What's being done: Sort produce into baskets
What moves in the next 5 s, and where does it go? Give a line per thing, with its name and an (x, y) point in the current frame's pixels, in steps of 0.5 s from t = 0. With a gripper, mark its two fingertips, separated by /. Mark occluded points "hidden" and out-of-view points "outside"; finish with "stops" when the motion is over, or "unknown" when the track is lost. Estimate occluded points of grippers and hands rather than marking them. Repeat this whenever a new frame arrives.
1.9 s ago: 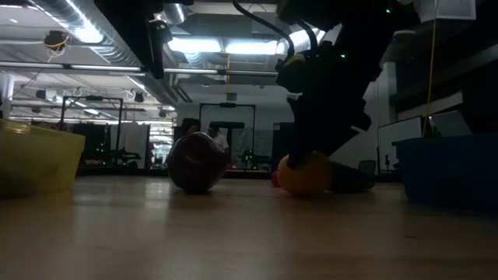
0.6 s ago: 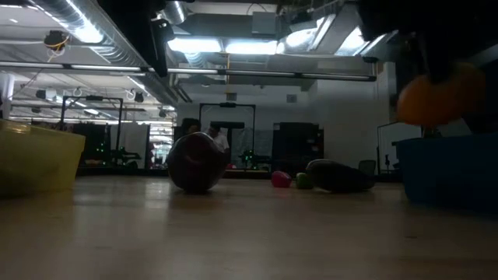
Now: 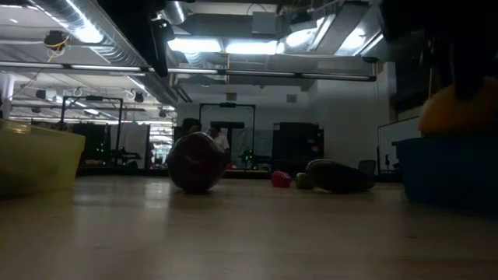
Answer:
orange fruit: (465, 112) (469, 129) (474, 146) hidden hidden hidden hidden hidden hidden hidden hidden
dark purple eggplant: (339, 177) (339, 177) (339, 177) (339, 177) (339, 177) (339, 177) (339, 177) (339, 177) (342, 176) (307, 141) (233, 66)
robot's left gripper: (165, 76)/(154, 64) (177, 70)/(167, 56) (181, 68)/(173, 53) (181, 68)/(173, 53) (181, 68)/(173, 53) (181, 68)/(173, 53) (181, 68)/(173, 53) (182, 68)/(173, 53) (183, 67)/(175, 52) (192, 33)/(186, 11) (176, 15)/(173, 1)
robot's right gripper: (461, 92)/(451, 102) (479, 115)/(466, 123) (480, 114)/(464, 125) (490, 111)/(467, 126) (485, 77)/(455, 103) (384, 79)/(371, 90) (354, 126)/(337, 130) (350, 175)/(331, 165) (345, 180)/(334, 175) (320, 154)/(313, 154) (213, 35)/(216, 45)

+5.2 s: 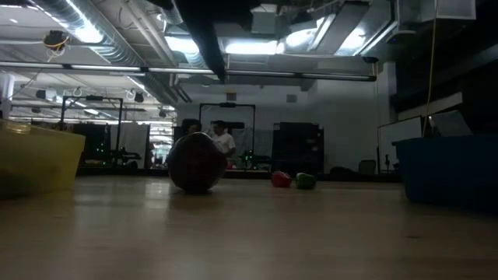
dark purple eggplant: (201, 31) (179, 7) (172, 3) (171, 3) (159, 6) (139, 99) (114, 178) (55, 182) (27, 183) (33, 190) (64, 173)
robot's left gripper: (173, 8)/outside (175, 8)/outside outside outside outside (50, 62)/(39, 51) outside (77, 2)/outside (53, 87)/outside (87, 171)/outside (71, 189)/(14, 196)
robot's right gripper: outside/(195, 12) outside outside outside outside (233, 48)/(236, 57) (241, 54)/(242, 62) stops

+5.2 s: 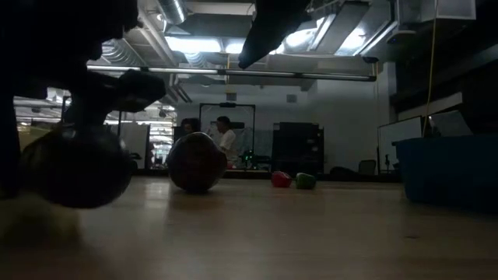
robot's left gripper: (73, 187)/(18, 193) (63, 116)/(14, 110) outside outside outside outside outside outside outside outside outside
robot's right gripper: (241, 53)/(242, 61) (241, 53)/(242, 61) (241, 53)/(242, 61) (242, 53)/(242, 62) (242, 53)/(242, 62) (250, 60)/(250, 67) (267, 100)/(272, 104) (270, 145)/(278, 145) (271, 161)/(279, 158) (285, 176)/(292, 170) (277, 174)/(286, 169)

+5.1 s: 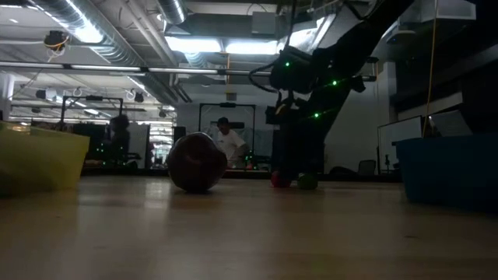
small red pepper: (281, 180) (279, 179) (271, 162) (233, 94) (206, 32) (201, 19) (200, 21) (174, 32) (142, 45) (86, 51) (23, 56)
robot's left gripper: outside outside (91, 42)/(72, 40) (156, 28)/(154, 34) (178, 27)/(184, 33) (187, 20)/(195, 24) (189, 21)/(194, 24) (189, 23)/(194, 26) (152, 55)/(148, 58) (51, 71)/(32, 73) (3, 68)/outside
robot's right gripper: (278, 180)/(287, 174) (276, 182)/(280, 179) (267, 163)/(270, 163) (224, 86)/(226, 96) outside/(183, 17) outside/(179, 9) outside/(179, 10) outside/(182, 26) (210, 44)/(213, 73) (241, 102)/(247, 114) (259, 119)/(265, 122)

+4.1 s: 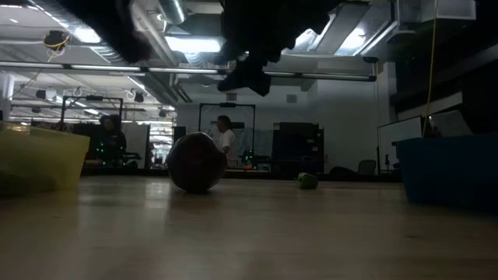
small red pepper: (136, 47) (73, 52) (10, 57) hidden hidden hidden hidden hidden hidden hidden hidden
robot's left gripper: (140, 60)/(135, 63) (33, 71)/(8, 71) (2, 68)/outside outside outside outside outside outside outside outside (23, 111)/outside
robot's right gripper: (215, 54)/(219, 81) (245, 106)/(251, 116) (263, 122)/(269, 123) (270, 125)/(275, 125) (274, 128)/(279, 127) (311, 168)/(310, 165) (312, 173)/(308, 170) (308, 165)/(304, 165) (305, 172)/(299, 171) (309, 182)/(304, 180) (303, 180)/(301, 179)

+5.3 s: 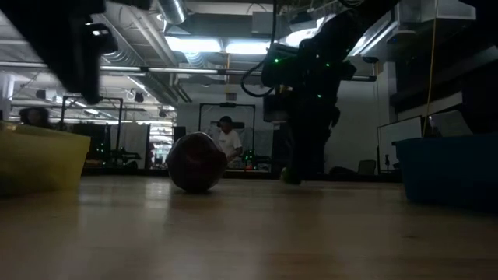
small green pepper: (291, 176) (245, 126) (215, 78) (213, 78) (212, 78) (207, 70) (206, 68) (206, 68) (193, 74) (94, 70) (24, 68)
robot's left gripper: (90, 105)/(71, 94) (182, 73)/(179, 64) (203, 74)/(211, 72) (207, 76)/(218, 75) (206, 77)/(218, 77) (207, 77)/(217, 77) (208, 76)/(215, 77) (209, 76)/(215, 77) (198, 84)/(202, 82) (89, 92)/(85, 88) (19, 81)/(7, 78)
robot's right gripper: (292, 174)/(291, 175) (248, 118)/(249, 129) (213, 62)/(214, 75) (211, 60)/(212, 73) (208, 63)/(210, 75) (203, 54)/(205, 67) (203, 54)/(205, 67) (203, 52)/(207, 74) (209, 47)/(213, 85) (216, 54)/(220, 92) (213, 67)/(220, 103)

